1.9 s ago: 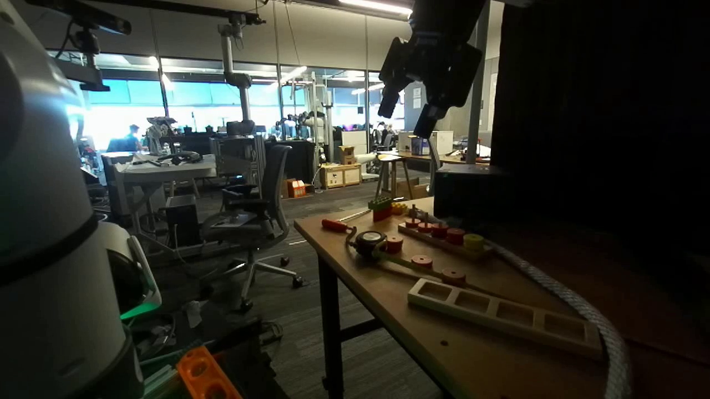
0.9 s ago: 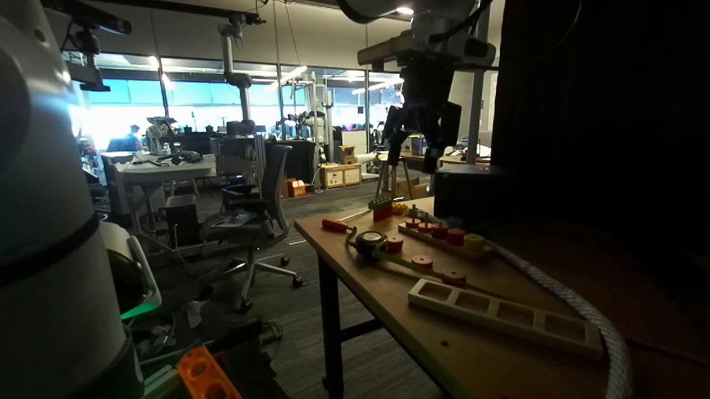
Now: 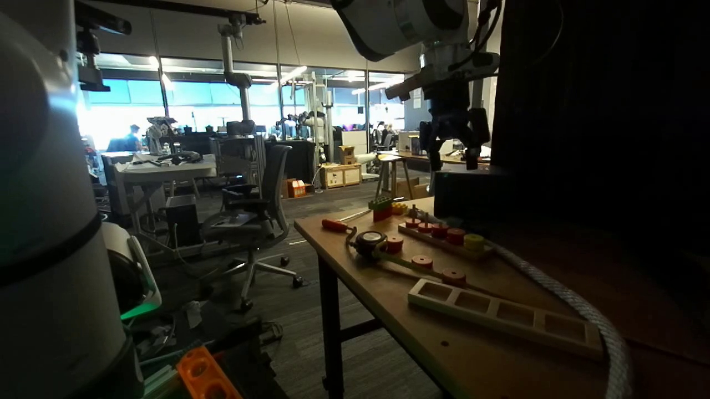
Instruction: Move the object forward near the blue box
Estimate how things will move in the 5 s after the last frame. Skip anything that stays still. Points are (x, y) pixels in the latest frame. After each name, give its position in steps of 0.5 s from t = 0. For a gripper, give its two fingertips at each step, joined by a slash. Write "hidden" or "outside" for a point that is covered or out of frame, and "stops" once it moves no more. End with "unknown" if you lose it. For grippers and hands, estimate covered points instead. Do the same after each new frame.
gripper: (473, 169)/(438, 171) (484, 185)/(450, 183) (480, 205)/(446, 200) (472, 218)/(439, 211) (469, 229)/(435, 222) (471, 230)/(437, 222) (471, 228)/(436, 222) (471, 225)/(437, 218) (475, 226)/(441, 219) (478, 227)/(444, 219) (478, 232)/(451, 226)

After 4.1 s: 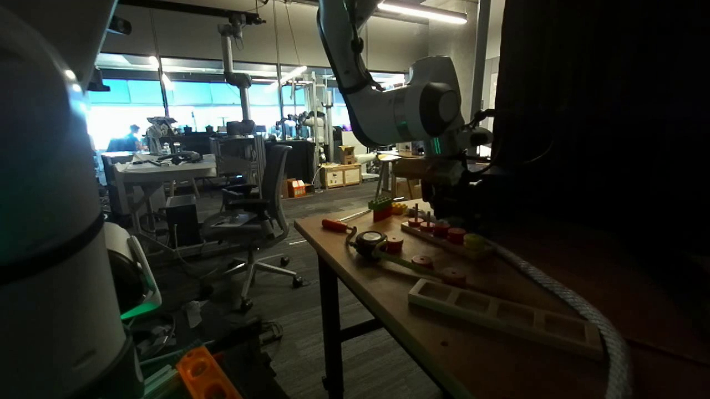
small dark green block: (455, 223) (456, 223) (457, 223) (457, 220) (456, 212) (459, 198) (476, 192) (488, 205) (487, 207) (482, 206) (482, 212)
gripper: (475, 226)/(441, 219) (479, 227)/(445, 220) (477, 232)/(453, 226) (476, 229)/(459, 225) (473, 215)/(457, 212) (477, 201)/(461, 200) (494, 194)/(476, 193) (509, 214)/(490, 209) (496, 211)/(478, 207) (496, 214)/(478, 209) (498, 221)/(481, 215)

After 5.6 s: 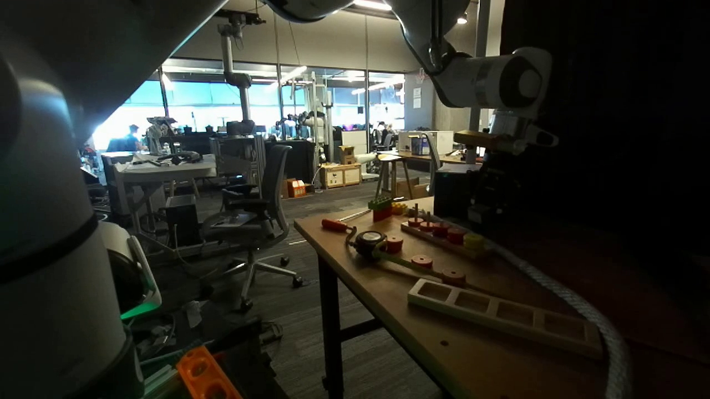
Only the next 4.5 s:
gripper: (494, 224)/(477, 217) (493, 227)/(477, 220) (493, 228)/(477, 221) (501, 228)/(471, 215) (499, 215)/(467, 203) (485, 155)/(455, 154) (480, 107)/(451, 121) (469, 91)/(433, 112) (430, 27)/(377, 58) outside/(326, 16)

